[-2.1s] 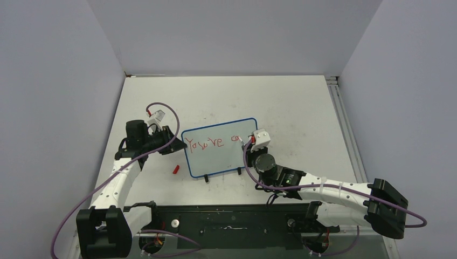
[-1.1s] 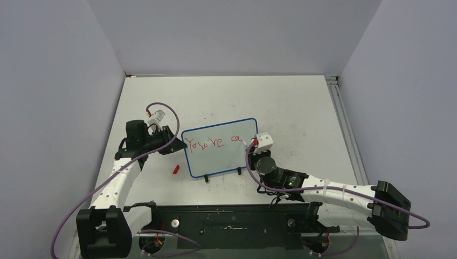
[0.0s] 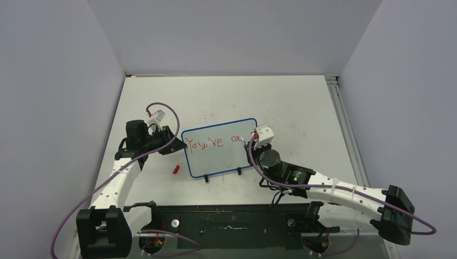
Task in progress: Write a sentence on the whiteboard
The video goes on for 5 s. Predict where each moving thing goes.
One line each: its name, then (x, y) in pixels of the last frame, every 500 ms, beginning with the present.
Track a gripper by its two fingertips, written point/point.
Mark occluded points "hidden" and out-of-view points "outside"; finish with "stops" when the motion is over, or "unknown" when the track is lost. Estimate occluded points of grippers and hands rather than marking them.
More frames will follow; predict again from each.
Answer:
robot's right gripper: (246, 145)/(249, 144) (248, 143)/(251, 141) (247, 143)/(250, 142) (247, 145)/(250, 144) (250, 151)/(253, 150) (250, 157)/(253, 156) (246, 149)/(249, 147) (247, 145)/(250, 144) stops

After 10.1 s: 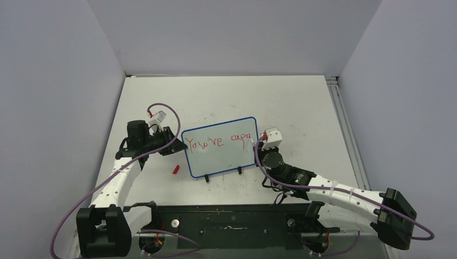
white marker with red tip: (256, 149) (258, 150) (259, 149) (261, 147) (264, 143) (268, 139) (267, 138) (261, 140) (258, 141) (258, 141) (256, 148)
robot's right gripper: (255, 147)/(258, 146) (257, 149)/(260, 148) (260, 148)/(263, 147) (260, 145)/(263, 144) (260, 142)/(264, 141) (267, 136)/(270, 136) (266, 136)/(269, 135) (259, 139)/(262, 138) (256, 140)/(259, 139) (257, 140)/(260, 139) (256, 147)/(259, 146)

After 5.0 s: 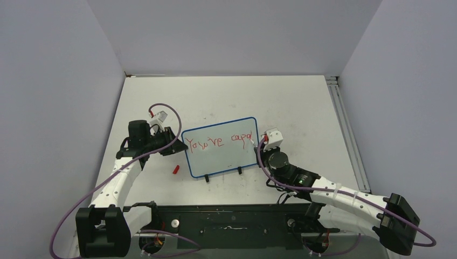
white marker with red tip: (256, 149) (258, 148) (257, 149) (257, 148) (257, 148) (256, 148) (255, 148) (258, 143) (260, 140) (260, 143) (259, 146)
robot's right gripper: (256, 147)/(259, 146) (258, 147)/(261, 146) (257, 146)/(260, 145) (257, 145)/(260, 144) (258, 146)/(262, 145) (258, 146)/(261, 145) (255, 147)/(258, 146) (257, 139)/(261, 139) (260, 137)/(263, 137) (259, 138)/(262, 137) (259, 143)/(262, 142)

